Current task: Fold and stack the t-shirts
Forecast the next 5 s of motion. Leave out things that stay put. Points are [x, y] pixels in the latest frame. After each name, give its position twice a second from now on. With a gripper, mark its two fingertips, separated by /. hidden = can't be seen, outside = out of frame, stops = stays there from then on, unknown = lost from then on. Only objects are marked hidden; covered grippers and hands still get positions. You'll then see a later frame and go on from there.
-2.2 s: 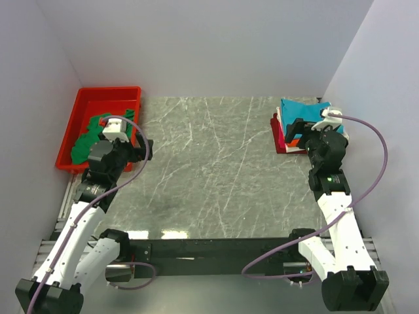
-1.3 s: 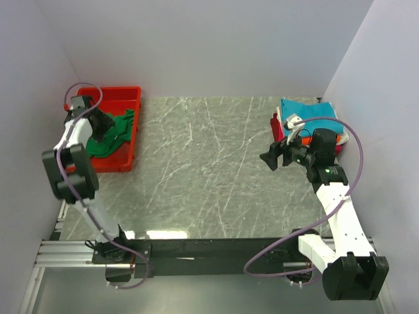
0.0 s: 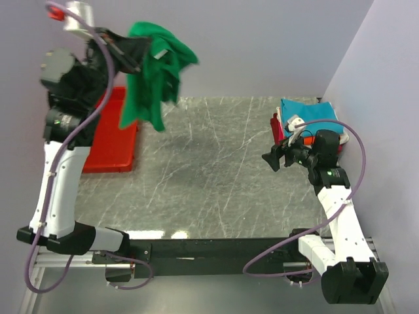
green t-shirt: [155, 72] [193, 129] [222, 171] [222, 171] [222, 171] [225, 169] [239, 155] [265, 141] [228, 168] [209, 182] [210, 182]
robot's left gripper: [148, 37]/[148, 37] [208, 124]/[213, 124] [188, 144]/[203, 149] [190, 167]/[199, 180] [182, 171]/[190, 182] [183, 171]/[183, 171] [199, 149]/[199, 149] [229, 162]/[229, 162] [175, 167]/[175, 167] [142, 174]/[158, 165] [177, 148]/[198, 153]
robot's right gripper: [263, 155]/[279, 141] [271, 154]/[288, 139] [256, 176]/[263, 159] [247, 172]/[252, 156] [246, 167]/[249, 151] [246, 153]/[246, 152] [266, 117]/[266, 117] [324, 70]/[325, 70] [209, 71]/[209, 70] [204, 130]/[214, 116] [254, 189]/[259, 177]

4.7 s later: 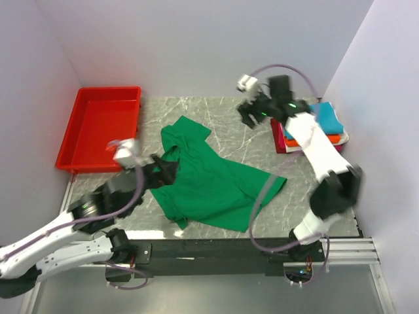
green t-shirt: [210, 182] [210, 182] [210, 182] [210, 182] [210, 181] [210, 180] [210, 180] [210, 179] [200, 151] [189, 123] [208, 134]
robot's left gripper: [156, 164]/[178, 161] [179, 150]/[199, 158] [176, 157]/[195, 167] [175, 156]/[195, 165] [170, 134]/[188, 137] [182, 119]/[188, 120] [176, 116]/[185, 118] [182, 121]/[185, 122] [172, 112]/[172, 112] [107, 68]/[107, 68] [92, 84]/[92, 84]
robot's right gripper: [240, 123]/[250, 109] [258, 201]/[263, 191] [255, 201]/[259, 194] [254, 203]/[258, 194] [258, 197]/[258, 197] [264, 160]/[264, 160] [264, 160]/[264, 160] [264, 159]/[264, 159] [269, 131]/[269, 131] [314, 90]/[314, 90] [386, 85]/[386, 85]

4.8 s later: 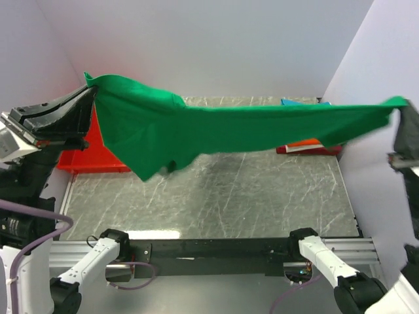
green t-shirt: [206, 126] [211, 146] [216, 167] [212, 160] [209, 155] [206, 150] [203, 145] [211, 185] [211, 186] [211, 173] [212, 169]
robot's left gripper: [95, 81]/[95, 81] [118, 84]/[118, 84] [158, 106]/[158, 106] [157, 97]/[157, 97] [159, 100]/[159, 100] [135, 68]/[135, 68] [56, 98]/[56, 98] [113, 84]/[113, 84] [162, 117]/[162, 117] [159, 102]/[159, 102] [160, 110]/[160, 110]
robot's right gripper: [394, 88]/[394, 88] [321, 82]/[321, 82] [256, 97]/[256, 97] [250, 95]/[250, 95] [256, 98]/[256, 98] [278, 80]/[278, 80] [383, 78]/[383, 78] [312, 89]/[312, 89] [258, 119]/[258, 119] [258, 103]/[258, 103] [260, 116]/[260, 116]

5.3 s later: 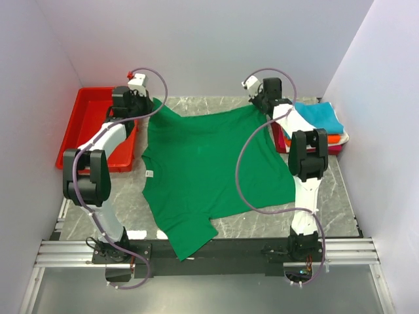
green t-shirt: [212, 168] [210, 165] [208, 166] [209, 164] [208, 149] [207, 143] [209, 176] stops
robot's left gripper: [154, 104]/[154, 104] [149, 100]/[149, 100] [150, 101]/[150, 101] [149, 101]/[149, 101] [128, 85]/[128, 85] [58, 96]/[58, 96] [99, 89]/[99, 89] [148, 126]/[148, 126] [150, 105]/[150, 105] [151, 113]/[151, 113] [147, 114]/[147, 114]
robot's right gripper: [261, 104]/[261, 104] [254, 102]/[254, 102] [254, 102]/[254, 102] [254, 103]/[254, 103] [281, 83]/[281, 83] [366, 86]/[366, 86] [318, 93]/[318, 93] [259, 130]/[259, 130] [256, 111]/[256, 111] [259, 117]/[259, 117] [263, 118]/[263, 118]

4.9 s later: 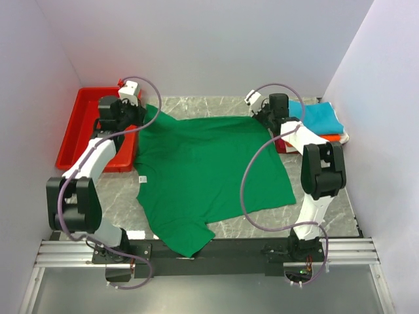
green t-shirt: [209, 173] [209, 177] [209, 180] [209, 180] [211, 184] stops
robot's left gripper: [147, 111]/[147, 111] [150, 124]/[150, 124] [155, 132]/[155, 132] [149, 133]/[149, 133] [154, 146]/[154, 146] [143, 155]/[160, 154] [152, 163]/[165, 161] [151, 161]/[160, 159] [140, 161]/[146, 160] [148, 154]/[157, 152] [158, 168]/[167, 166]
robot's right gripper: [263, 117]/[263, 117] [266, 122]/[266, 122] [268, 124]/[268, 124] [267, 129]/[267, 129] [268, 138]/[268, 137] [269, 141]/[274, 133] [259, 153]/[260, 144] [242, 154]/[244, 147] [237, 157]/[238, 150] [239, 158]/[241, 151] [241, 161]/[243, 153]

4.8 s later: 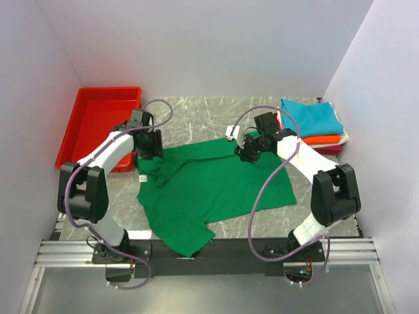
robot's left gripper: [154, 159]/[164, 157] [162, 171]/[167, 171] [171, 173]/[171, 173] [180, 188]/[185, 189] [163, 164]/[175, 163] [179, 164]/[179, 164] [192, 180]/[198, 180] [167, 152]/[182, 155] [152, 158]/[166, 157] [142, 153]/[160, 153] [154, 149]/[159, 148]
robot's right gripper: [241, 160]/[242, 152] [242, 160]/[244, 153] [244, 158]/[246, 150] [246, 158]/[248, 150] [246, 159]/[248, 151] [247, 160]/[249, 153] [250, 159]/[252, 151] [259, 149]/[263, 142] [264, 141]/[264, 141] [267, 132]/[267, 132] [266, 132]/[266, 132]

